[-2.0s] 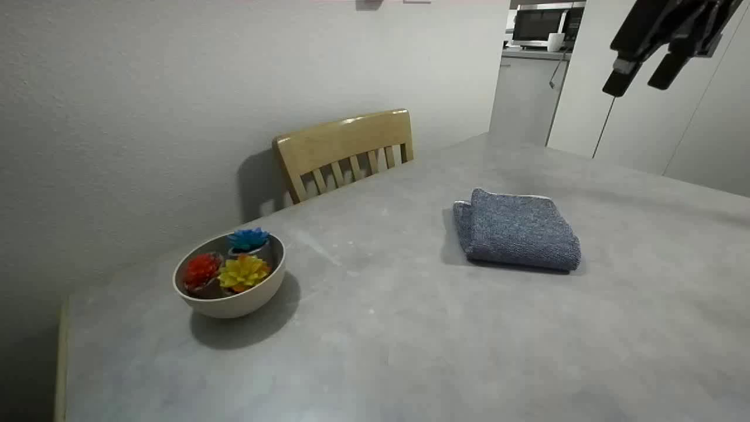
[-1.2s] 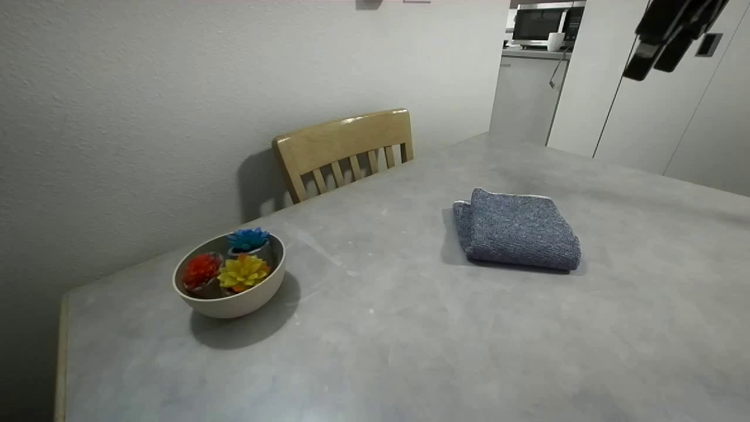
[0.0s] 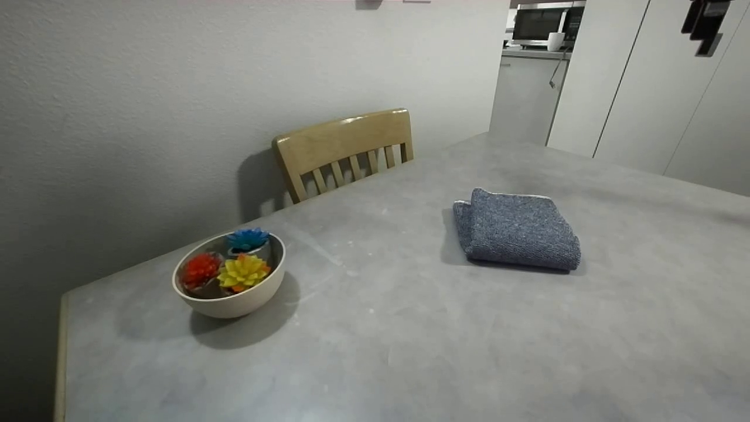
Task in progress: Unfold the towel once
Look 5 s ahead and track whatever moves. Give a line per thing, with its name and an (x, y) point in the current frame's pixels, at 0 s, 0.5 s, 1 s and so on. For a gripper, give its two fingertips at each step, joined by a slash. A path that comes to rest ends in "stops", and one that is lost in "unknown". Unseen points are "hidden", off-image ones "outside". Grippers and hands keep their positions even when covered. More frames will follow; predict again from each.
gripper: (688, 31)/(700, 38) (652, 41)/(667, 45) (617, 72)/(620, 79) (607, 75)/(608, 84) (593, 85)/(591, 96) (574, 125)/(574, 134) (572, 148)/(573, 157) (559, 150)/(559, 159) (546, 167)/(546, 174) (539, 182)/(542, 186) (535, 190)/(539, 193)

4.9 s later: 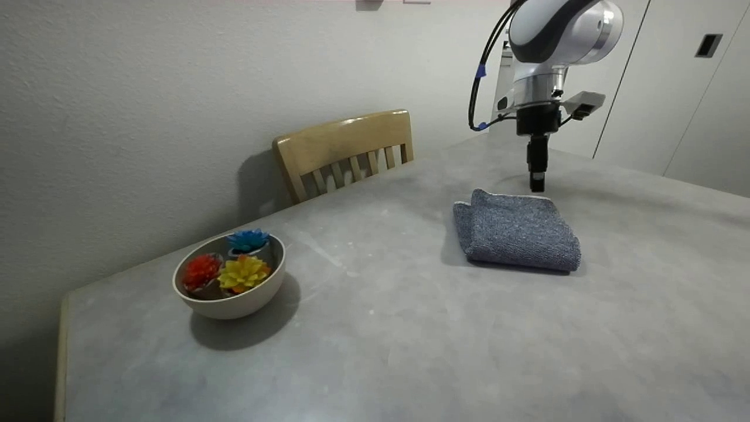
blue and white striped towel: (517, 230) (517, 230) (517, 230) (517, 230) (517, 230) (517, 230) (517, 230) (516, 229) (512, 226) (498, 220) (485, 215)
gripper: (536, 189)/(539, 193) (535, 196)/(543, 199) (530, 196)/(538, 200) (507, 194)/(515, 198) (508, 196)/(517, 198) (511, 201)/(521, 200) (509, 206)/(520, 205) (506, 208)/(514, 207) (505, 208)/(507, 208) (493, 200)/(494, 201) (492, 199)/(491, 200)

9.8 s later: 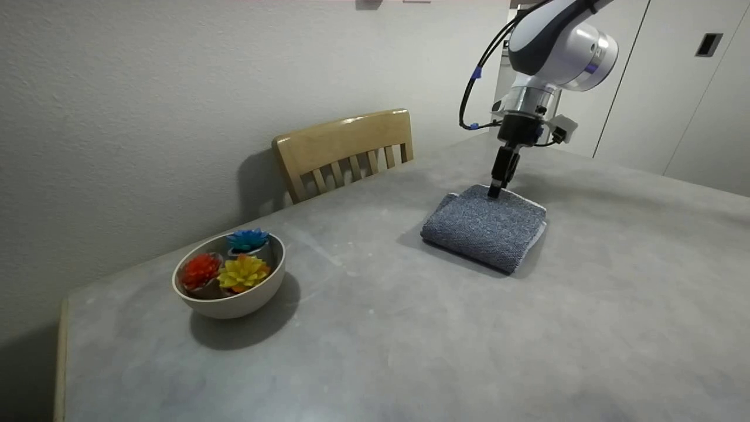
blue and white striped towel: (486, 227) (486, 227) (486, 228) (485, 229) (482, 237) (477, 239) (473, 242) (470, 245) (462, 255) (431, 268) (380, 277)
gripper: (498, 198)/(495, 199) (497, 201)/(496, 201) (497, 201)/(497, 201) (496, 199)/(496, 199) (491, 204)/(491, 205) (473, 204)/(473, 204) (470, 191)/(470, 191) (464, 212)/(465, 213) (454, 237)/(454, 238) (406, 277)/(406, 278) (352, 281)/(352, 283)

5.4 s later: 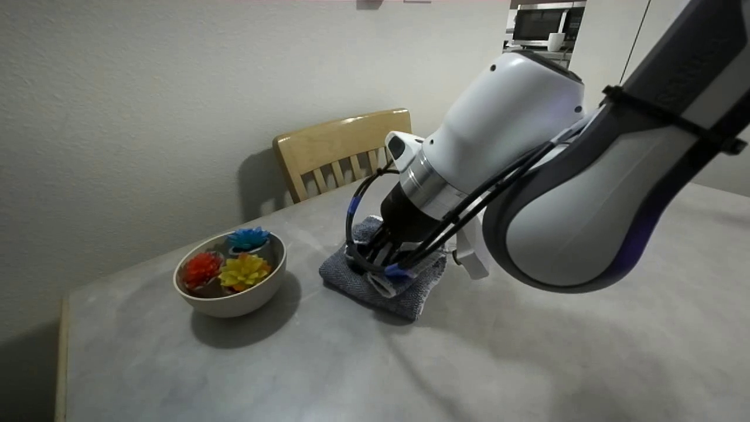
blue and white striped towel: (383, 268) (419, 243) (423, 234) (422, 232) (415, 229) (411, 242) (410, 265) (412, 288) (410, 285) (390, 297) (363, 314)
gripper: (358, 269)/(358, 270) (407, 218)/(406, 219) (428, 200)/(427, 201) (424, 188)/(424, 189) (410, 180)/(410, 181) (402, 224)/(402, 225) (391, 308)/(391, 310) (390, 352)/(390, 354) (383, 345)/(384, 347) (366, 359)/(366, 361) (289, 402)/(288, 404)

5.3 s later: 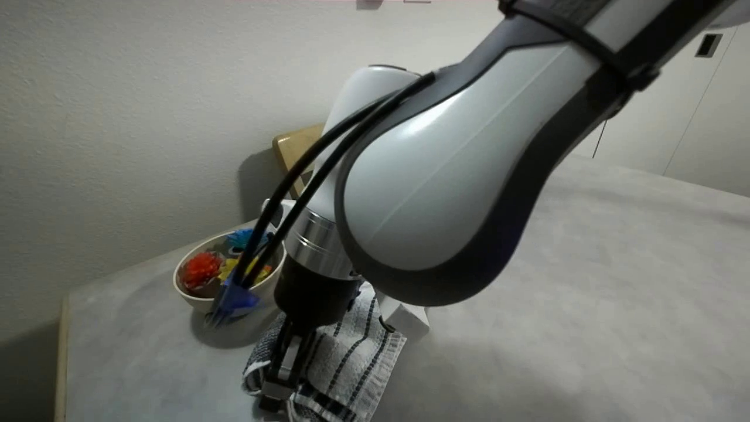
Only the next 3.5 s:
blue and white striped towel: (345, 326) (357, 308) (377, 285) (394, 278) (400, 279) stops
gripper: (274, 394)/(270, 405) (286, 359)/(271, 401) (316, 320)/(299, 369) (341, 314)/(325, 361) (372, 304)/(362, 360) (378, 268)/(367, 329) (386, 247)/(377, 309) (394, 249)/(387, 311)

